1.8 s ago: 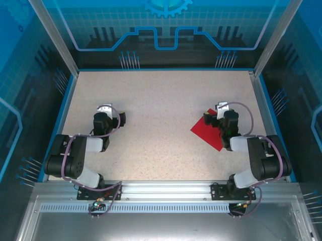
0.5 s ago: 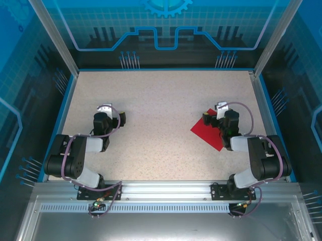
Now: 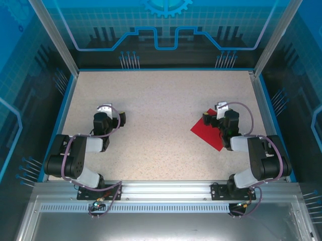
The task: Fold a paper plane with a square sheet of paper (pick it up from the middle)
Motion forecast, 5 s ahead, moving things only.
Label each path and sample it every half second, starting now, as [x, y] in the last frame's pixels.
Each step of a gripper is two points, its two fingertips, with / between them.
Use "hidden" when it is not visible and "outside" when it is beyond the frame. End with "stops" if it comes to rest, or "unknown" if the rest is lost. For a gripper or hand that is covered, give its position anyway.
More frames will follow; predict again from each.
red square paper sheet: [214, 130] [214, 130] [214, 130] [214, 130] [214, 130] [211, 129] [208, 128] [205, 128] [191, 128] [191, 128] [187, 129]
left gripper: [122, 113]/[105, 113] [122, 113]/[105, 113] [122, 111]/[105, 112] [121, 111]/[104, 115] [120, 111]/[103, 119] [122, 113]/[104, 122] [123, 115]/[106, 125] [125, 118]/[107, 128] [130, 118]/[111, 129] [140, 124]/[120, 133] [141, 125]/[121, 135]
right gripper: [205, 113]/[223, 113] [205, 114]/[223, 113] [204, 117]/[222, 116] [204, 117]/[222, 121] [203, 118]/[221, 125] [196, 119]/[214, 125] [190, 121]/[206, 125] [182, 124]/[199, 126] [170, 133]/[188, 130] [182, 133]/[200, 134] [178, 133]/[196, 134]

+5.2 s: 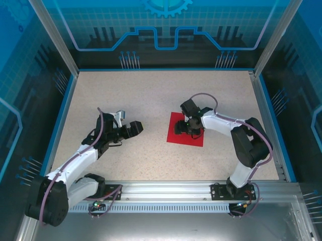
red square paper sheet: [186, 129] [183, 130] [181, 131] stops
left gripper: [142, 126]/[122, 135] [142, 124]/[123, 134] [143, 122]/[124, 133] [144, 120]/[126, 132] [148, 119]/[130, 132] [149, 120]/[131, 133] stops
right gripper: [177, 134]/[195, 135] [174, 133]/[191, 133] [171, 132]/[188, 131] [169, 132]/[186, 130] [170, 132]/[188, 130] [169, 132]/[186, 129] [168, 133]/[185, 129] [168, 133]/[185, 130] [169, 133]/[185, 130] [169, 133]/[185, 130] [172, 131]/[183, 130]

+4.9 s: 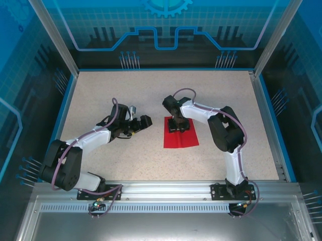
red square paper sheet: [180, 132] [178, 131] [178, 132] [178, 132] [178, 130] [178, 129] [173, 125] [170, 124] [174, 128] [177, 132] [177, 132]
left gripper: [151, 120]/[133, 134] [151, 120]/[133, 134] [152, 120]/[134, 133] [153, 120]/[134, 133] [153, 120]/[134, 133] [153, 120]/[134, 134] [154, 119]/[135, 132] [158, 118]/[139, 131] [164, 119]/[145, 131] [170, 120]/[150, 131] [170, 120]/[150, 131]
right gripper: [172, 132]/[184, 130] [174, 128]/[179, 127] [172, 130]/[182, 128] [170, 132]/[184, 130] [172, 130]/[181, 128] [174, 128]/[179, 127] [172, 124]/[176, 125] [172, 123]/[178, 125] [177, 127]/[185, 130] [181, 132]/[193, 135] [180, 132]/[193, 135]

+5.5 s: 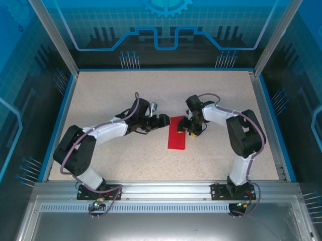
left gripper: [170, 120]/[150, 131] [167, 122]/[153, 130] [165, 125]/[158, 129] [170, 128]/[167, 129] [174, 130]/[172, 132] stops
right gripper: [179, 132]/[193, 135] [179, 132]/[193, 135] [179, 132]/[193, 135] [179, 132]/[193, 135] [179, 132]/[193, 135] [179, 132]/[193, 135] [179, 132]/[193, 135] [181, 125]/[191, 129] [181, 131]/[185, 133] [183, 135]/[187, 137] [184, 138]/[187, 139]

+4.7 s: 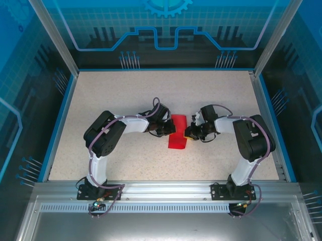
right gripper: [185, 137]/[188, 139] [184, 138]/[187, 140] [184, 139]/[187, 141] [184, 144]/[187, 145] [184, 146]/[187, 148] [184, 147]/[187, 149] [184, 143]/[187, 145] [184, 135]/[187, 137] [185, 132]/[188, 133] [185, 134]/[188, 135] [185, 129]/[188, 131]

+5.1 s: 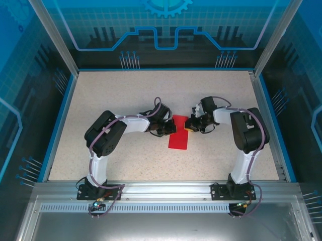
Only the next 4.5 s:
right gripper: [185, 129]/[188, 130] [185, 122]/[188, 123] [186, 121]/[189, 122] [186, 120]/[189, 122] [187, 120]/[190, 121] [188, 117]/[191, 118] [187, 118]/[190, 120] [187, 118]/[190, 119] [186, 114]/[189, 115] [186, 120]/[189, 122]

